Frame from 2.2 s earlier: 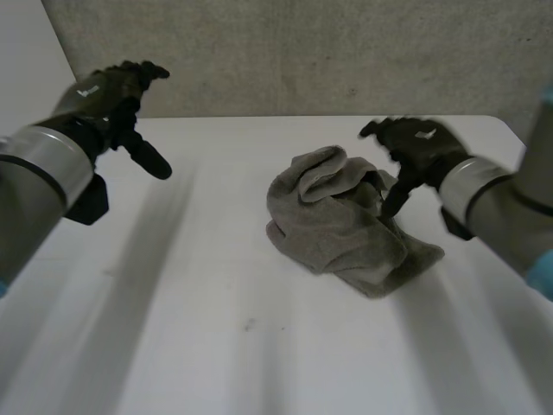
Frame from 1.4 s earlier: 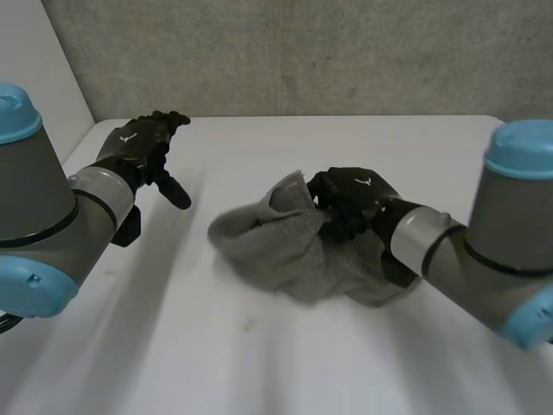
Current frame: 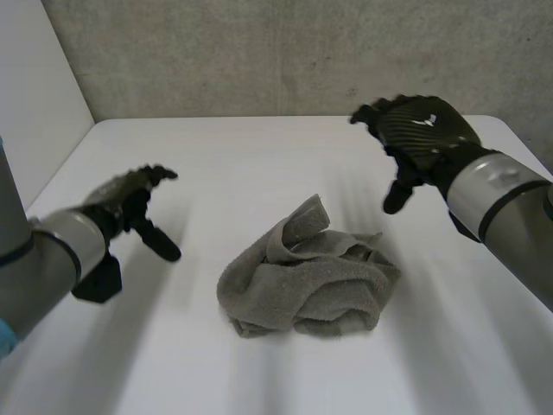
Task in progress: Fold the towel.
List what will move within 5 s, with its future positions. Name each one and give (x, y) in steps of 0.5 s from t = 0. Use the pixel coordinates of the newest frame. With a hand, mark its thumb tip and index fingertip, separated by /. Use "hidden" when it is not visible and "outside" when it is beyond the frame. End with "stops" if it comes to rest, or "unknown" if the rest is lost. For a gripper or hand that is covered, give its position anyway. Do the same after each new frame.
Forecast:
gray towel: (308, 278) (308, 278) (304, 225) (281, 214) (292, 258) (292, 258) (292, 258) (299, 243) (287, 228) (269, 223) (271, 224)
left robot hand: (176, 257)/(176, 176) (232, 306)/(230, 229) (239, 201)/(249, 172) (235, 258)/(250, 214) (260, 316)/(282, 225) (210, 274)/(242, 201) (203, 289)/(248, 243) (206, 252)/(228, 228) (188, 255)/(211, 211) (168, 285)/(196, 220) (141, 275)/(163, 216)
right robot hand: (389, 209)/(352, 120) (306, 266)/(249, 203) (313, 93)/(285, 57) (404, 186)/(374, 164) (432, 278)/(387, 205) (377, 261)/(341, 193) (356, 288)/(322, 249) (354, 231)/(334, 206) (370, 237)/(349, 209) (385, 277)/(360, 250) (395, 276)/(374, 250)

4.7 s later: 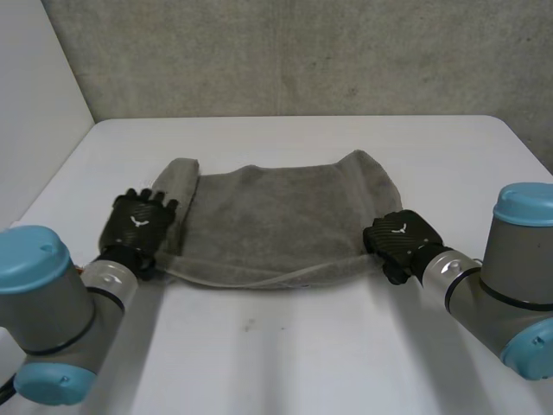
gray towel: (271, 223) (271, 225) (273, 227) (276, 229) (275, 222) (272, 163) (287, 220) (286, 212) (286, 206) (283, 207) (292, 228)
left robot hand: (153, 273)/(175, 203) (132, 277)/(155, 225) (128, 284)/(145, 251) (110, 281)/(124, 253) (105, 280)/(118, 254) (41, 117)/(54, 90) (126, 163)/(140, 152) (128, 210)/(141, 193) (128, 247)/(140, 226) (119, 242)/(129, 223) (113, 266)/(129, 241)
right robot hand: (391, 278)/(369, 251) (397, 276)/(377, 250) (402, 272)/(379, 227) (441, 250)/(414, 211) (427, 242)/(416, 226) (524, 61)/(507, 48) (455, 138)/(437, 129) (436, 204)/(420, 195) (421, 257)/(407, 247) (422, 256)/(410, 244) (467, 254)/(450, 239)

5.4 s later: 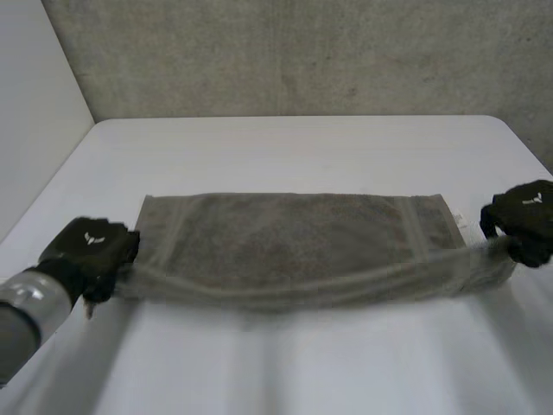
gray towel: (302, 249) (301, 232) (300, 222) (299, 223) (310, 223) (314, 228) (309, 235) (309, 238) (300, 233) (287, 236) (277, 239)
left robot hand: (109, 291)/(131, 259) (159, 213)/(176, 183) (161, 190)/(177, 134) (153, 232)/(167, 156) (153, 264)/(166, 186) (153, 266)/(166, 188) (152, 265)/(165, 186) (154, 268)/(168, 188) (156, 270)/(168, 190) (211, 256)/(220, 183) (255, 245)/(261, 176)
right robot hand: (513, 252)/(489, 236) (466, 209)/(447, 173) (467, 200)/(446, 139) (467, 243)/(447, 193) (489, 247)/(476, 222) (412, 240)/(395, 215) (257, 255)/(227, 216) (378, 253)/(346, 185) (393, 214)/(377, 187) (348, 235)/(327, 183) (312, 251)/(288, 180)

